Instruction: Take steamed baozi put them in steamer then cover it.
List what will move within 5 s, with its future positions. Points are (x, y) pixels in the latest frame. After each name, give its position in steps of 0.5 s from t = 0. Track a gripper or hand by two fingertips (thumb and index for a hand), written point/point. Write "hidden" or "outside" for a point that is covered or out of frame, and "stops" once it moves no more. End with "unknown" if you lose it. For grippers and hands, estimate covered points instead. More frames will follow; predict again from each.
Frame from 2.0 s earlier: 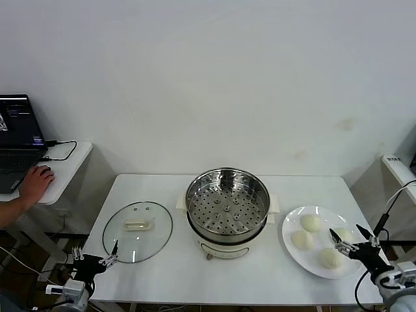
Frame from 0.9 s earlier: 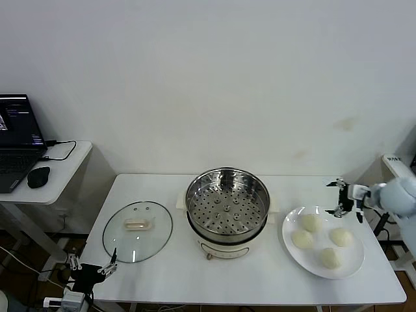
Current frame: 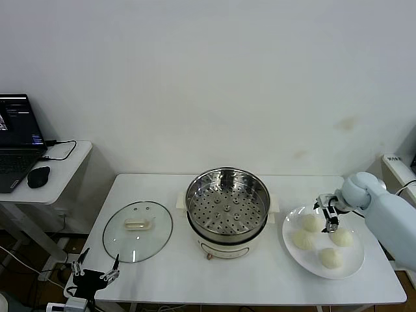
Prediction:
white steamed baozi: (311, 222) (311, 222) (312, 222) (312, 221) (307, 197) (270, 163) (237, 161) (228, 172) (223, 181) (224, 187) (224, 188)
robot's left gripper: (89, 249)/(118, 255) (91, 251)/(120, 257) (92, 252)/(120, 258) (94, 252)/(122, 258) (90, 249)/(119, 255) (81, 251)/(111, 256) (76, 256)/(106, 260) (78, 256)/(107, 261) (78, 259)/(108, 263) stops
robot's right gripper: (314, 211)/(320, 233) (311, 213)/(316, 234) (311, 214)/(314, 231) (316, 210)/(318, 226) (295, 178)/(299, 194) (251, 152)/(262, 168) (227, 159)/(244, 168) (218, 173)/(235, 178) (215, 183)/(232, 187) (216, 185)/(236, 191) (224, 172)/(245, 184)

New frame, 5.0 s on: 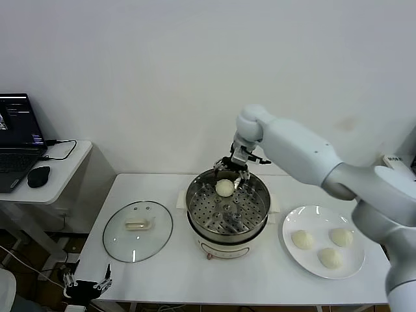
white steamed baozi: (302, 239) (302, 239) (302, 239) (302, 239) (302, 239) (302, 239) (302, 239) (302, 239) (308, 226) (282, 193) (244, 182)
robot's left gripper: (81, 259)/(110, 263) (90, 256)/(118, 262) (93, 257)/(122, 263) (93, 259)/(122, 265) (93, 259)/(121, 265) (95, 260)/(123, 266) (95, 261)/(123, 268) (95, 262)/(123, 268) (98, 261)/(125, 267) (94, 257)/(122, 263) (93, 253)/(121, 259)
robot's right gripper: (224, 172)/(245, 184) (274, 166)/(286, 188) (305, 192)/(314, 216) (309, 213)/(315, 237) (304, 223)/(309, 246) (300, 225)/(305, 248) (301, 229)/(306, 251) (304, 232)/(308, 249) (303, 210)/(307, 227) (272, 178)/(277, 196) (232, 175)/(237, 192)

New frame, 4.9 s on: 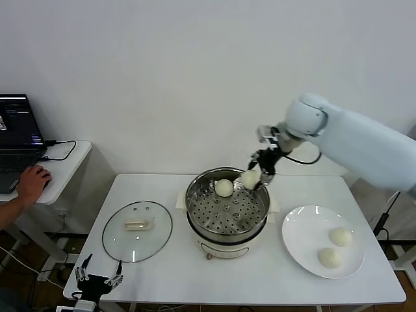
white steamed baozi: (250, 179) (220, 190) (206, 201) (203, 205) stops
robot's left gripper: (93, 253)/(121, 259) (93, 252)/(121, 257) (94, 253)/(122, 258) (94, 254)/(123, 259) (99, 254)/(127, 260) (104, 253)/(132, 259) (103, 256)/(131, 262) (102, 255)/(130, 262) (101, 257)/(129, 264) stops
robot's right gripper: (240, 174)/(245, 191) (212, 187)/(218, 204) (203, 197)/(208, 213) (201, 192)/(206, 213) (231, 172)/(237, 195) (298, 190)/(306, 215) (323, 223)/(332, 249) (330, 237)/(339, 261) (333, 245)/(342, 269) (331, 249)/(338, 273) (329, 248)/(336, 272)

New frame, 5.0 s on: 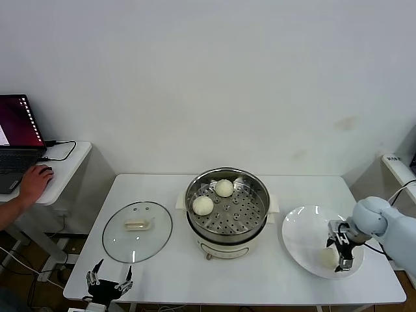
white steamed baozi: (330, 258) (330, 257) (327, 240) (284, 191) (240, 178) (226, 198) (224, 215) (223, 222) stops
robot's right gripper: (329, 248)/(336, 272) (331, 251)/(335, 266) (323, 228)/(327, 242) (272, 173)/(279, 187) (231, 176)/(245, 186) (218, 201)/(235, 204) (216, 220)/(233, 221) (217, 225)/(233, 225) (213, 210)/(239, 216) (254, 171)/(269, 192) (311, 182)/(318, 205)

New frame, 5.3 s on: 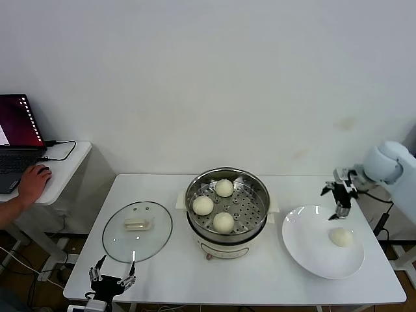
white steamed baozi: (341, 237) (341, 237) (341, 237) (341, 237) (341, 237) (341, 235) (333, 221) (303, 192) (265, 184) (246, 192) (243, 200)
robot's left gripper: (106, 254)/(134, 260) (106, 256)/(133, 262) (105, 257)/(132, 263) (106, 258)/(133, 264) (106, 258)/(133, 264) (107, 258)/(134, 264) (107, 256)/(134, 262) (103, 251)/(131, 257) (98, 247)/(127, 252) stops
robot's right gripper: (326, 200)/(331, 223) (336, 214)/(341, 236) (338, 221)/(344, 243) (339, 224)/(345, 246) (339, 226)/(345, 248) (340, 229)/(345, 246) (339, 216)/(342, 231) (300, 183)/(302, 199) (261, 176)/(263, 192) (243, 187)/(245, 202) (246, 195)/(249, 210)

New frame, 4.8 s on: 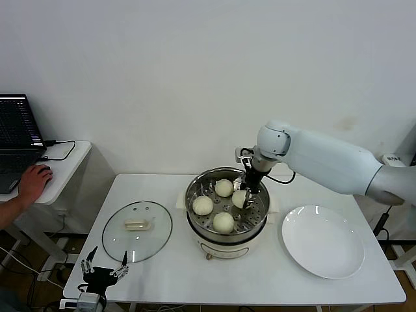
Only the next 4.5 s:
human hand: (26, 173)/(36, 164) (26, 173)/(36, 164) (26, 173)/(36, 165) (26, 173)/(36, 165) (19, 153)/(26, 141) (9, 123)/(10, 104) outside outside outside outside
robot's left gripper: (98, 246)/(126, 251) (99, 247)/(128, 251) (101, 245)/(130, 250) (101, 242)/(130, 246) (101, 233)/(131, 238) (102, 221)/(129, 230) (121, 214)/(133, 229) (131, 215)/(136, 231) (130, 211)/(134, 228) (129, 207)/(134, 224)
robot's right gripper: (244, 194)/(246, 208) (247, 193)/(250, 212) (249, 178)/(250, 199) (258, 132)/(247, 154) (302, 137)/(279, 148) (346, 188)/(321, 187) (361, 210)/(335, 207) (363, 218)/(337, 214) (364, 221)/(338, 217) (365, 224)/(338, 219)

